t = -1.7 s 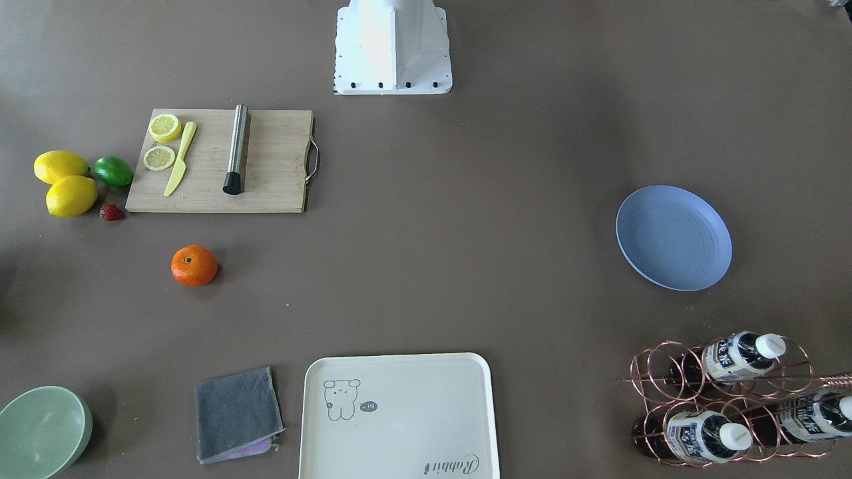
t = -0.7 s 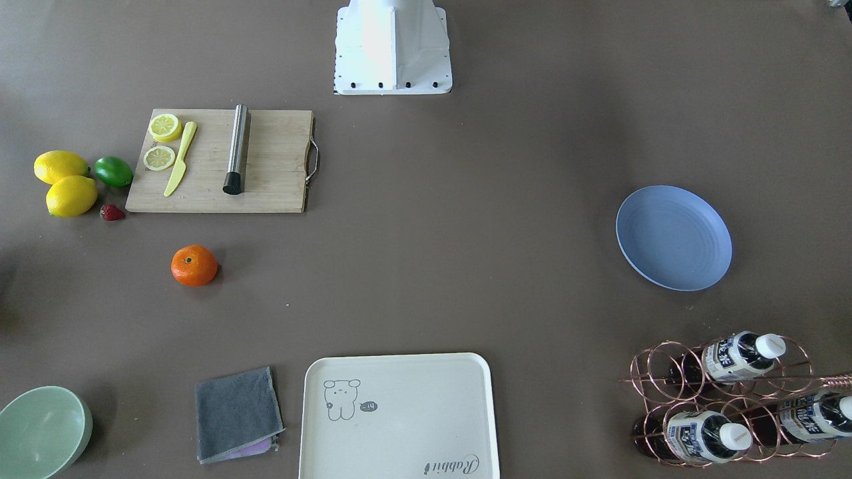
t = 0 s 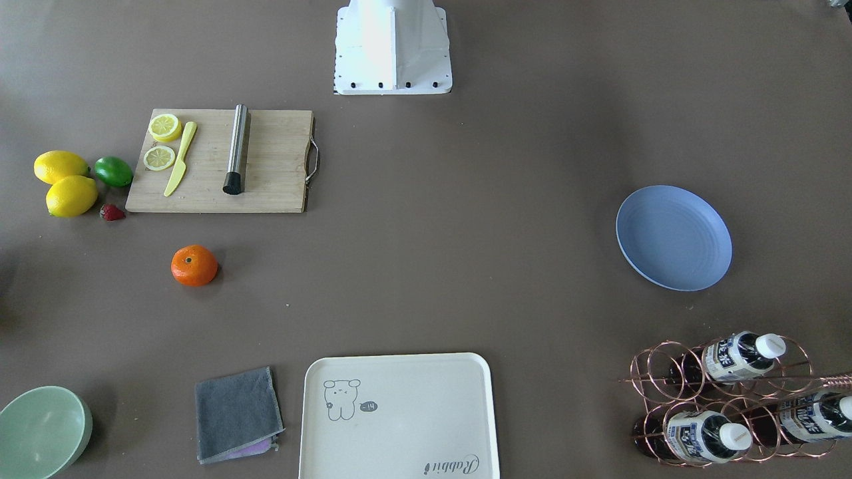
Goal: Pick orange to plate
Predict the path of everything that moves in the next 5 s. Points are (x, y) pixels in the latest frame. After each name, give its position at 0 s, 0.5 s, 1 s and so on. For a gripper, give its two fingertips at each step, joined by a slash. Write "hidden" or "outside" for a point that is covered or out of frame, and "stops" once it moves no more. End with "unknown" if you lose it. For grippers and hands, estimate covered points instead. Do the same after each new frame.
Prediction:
robot's left gripper: outside outside outside outside outside outside outside outside outside outside (838, 238)/(794, 234)
robot's right gripper: outside outside outside outside outside outside outside outside outside (44, 275)/outside (148, 278)/(93, 278)

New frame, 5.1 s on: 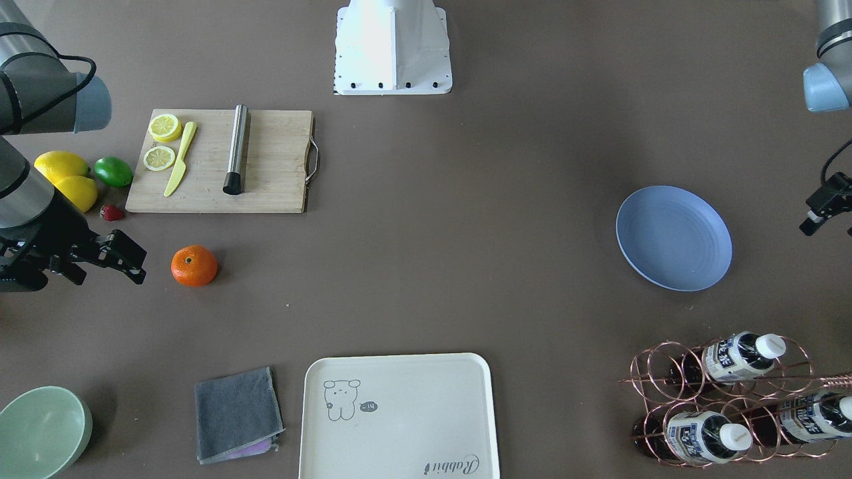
orange: (194, 266) (194, 266) (194, 266) (194, 266) (194, 266) (194, 266) (189, 266) (191, 266) (201, 263) (217, 257) (238, 249)
blue plate: (674, 238) (674, 238) (672, 238) (666, 237) (655, 242) (629, 236) (588, 233) (515, 237) (459, 233) (419, 222) (381, 212)
robot's left gripper: (823, 242)/(781, 238) (781, 250)/(741, 247) (744, 249)/(706, 244) (722, 249)/(704, 247) (703, 247)/(701, 247) (681, 240)/(679, 240) (646, 230)/(645, 230) (576, 235)/(574, 235) (494, 222)/(492, 222) (442, 203)/(440, 203) (444, 212)/(435, 212)
robot's right gripper: (158, 276)/(104, 277) (186, 271)/(134, 271) (200, 266)/(149, 265) (203, 265)/(152, 265) (207, 264)/(156, 264) (211, 263)/(161, 262) (208, 268)/(159, 266) (213, 268)/(166, 265) (222, 267)/(184, 264) (237, 261)/(198, 260) (266, 250)/(227, 248)

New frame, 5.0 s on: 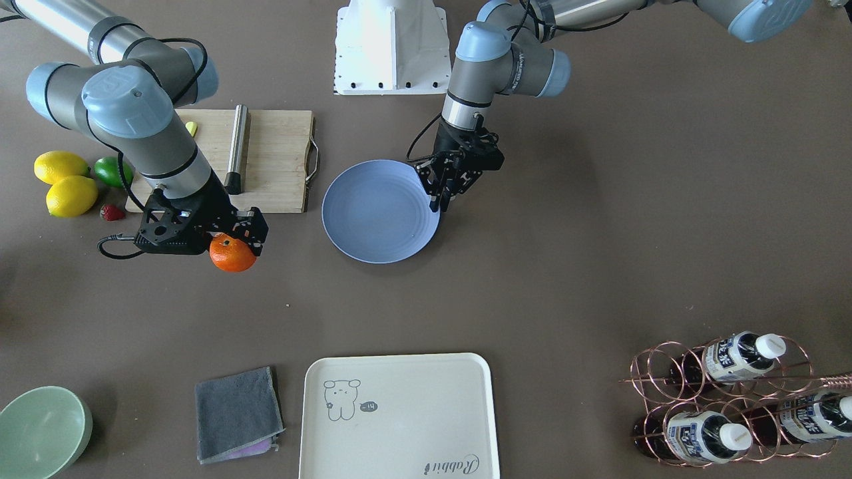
orange: (233, 251) (300, 219) (350, 200) (365, 203) (380, 207) stops
robot's left gripper: (443, 211)/(434, 211) (488, 229)/(452, 231) (553, 244)/(506, 244) (678, 242)/(633, 247) (753, 227)/(703, 229) (808, 199)/(755, 197) outside/(812, 172) outside/(851, 164) outside outside outside
robot's right gripper: (262, 251)/(223, 249) (332, 221)/(294, 220) (373, 200)/(337, 199) (394, 208)/(359, 206) (403, 206)/(358, 203) (337, 205)/(285, 203) (146, 219)/(84, 224) outside outside stops

